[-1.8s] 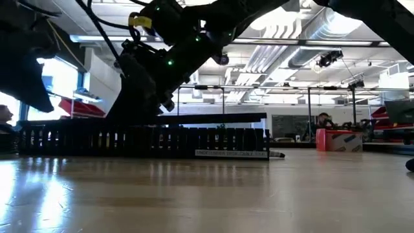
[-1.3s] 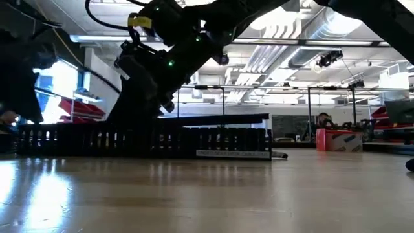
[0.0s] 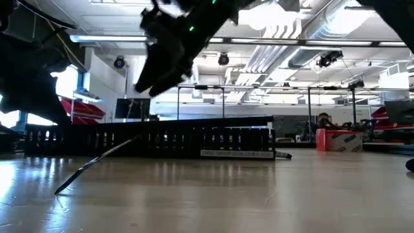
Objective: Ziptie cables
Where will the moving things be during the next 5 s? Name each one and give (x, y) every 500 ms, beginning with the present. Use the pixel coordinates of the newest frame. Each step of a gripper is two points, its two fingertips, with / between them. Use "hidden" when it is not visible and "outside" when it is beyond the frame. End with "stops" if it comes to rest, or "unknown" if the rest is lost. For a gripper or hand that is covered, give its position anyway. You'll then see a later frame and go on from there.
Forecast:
black slotted cable tray: (150, 142) (150, 142) (150, 142) (148, 142) (154, 142) (182, 142) (211, 142) (228, 142) (226, 142) (213, 142) (192, 141)
long black tray lid: (149, 124) (150, 125) (150, 127) (148, 128) (154, 128) (182, 128) (211, 129) (228, 129) (226, 129) (213, 129) (192, 129)
black zip tie: (99, 158) (100, 163) (105, 167) (116, 169) (129, 169) (183, 168) (239, 168) (261, 167) (266, 167) (263, 164) (252, 160)
bundle of cables: (151, 149) (151, 149) (151, 149) (150, 149) (156, 149) (180, 149) (206, 149) (222, 149) (220, 149) (205, 148) (183, 148)
left gripper: (65, 127)/(71, 125) (65, 127)/(71, 125) (82, 124)/(88, 121) (125, 116)/(131, 112) (140, 127)/(146, 124) (134, 118)/(140, 115) (124, 108)/(130, 103) (111, 115)/(117, 111) (131, 111)/(136, 107) (121, 120)/(127, 117) (115, 100)/(120, 97)
right gripper: (136, 91)/(151, 96) (172, 109)/(180, 113) (193, 121)/(198, 124) (194, 123)/(199, 126) (206, 119)/(210, 123) (238, 123)/(242, 125) (267, 127)/(272, 128) (268, 124)/(272, 126) (263, 119)/(267, 121) (260, 119)/(265, 121) (260, 124)/(263, 126)

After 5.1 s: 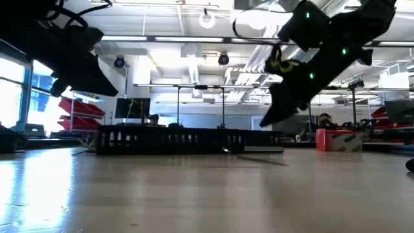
left gripper: (113, 96)/(118, 93) (121, 69)/(130, 61) (118, 77)/(123, 70) (103, 89)/(107, 84) (94, 77)/(98, 72) (97, 56)/(100, 51) (98, 61)/(101, 55) (99, 61)/(102, 55) (102, 57)/(105, 52) (96, 52)/(99, 45) (86, 49)/(90, 41)
right gripper: (259, 125)/(263, 127) (279, 83)/(283, 86) (305, 69)/(307, 73) (311, 66)/(314, 71) (315, 57)/(319, 65) (317, 61)/(319, 68) (320, 59)/(319, 68) (321, 58)/(319, 65) stops

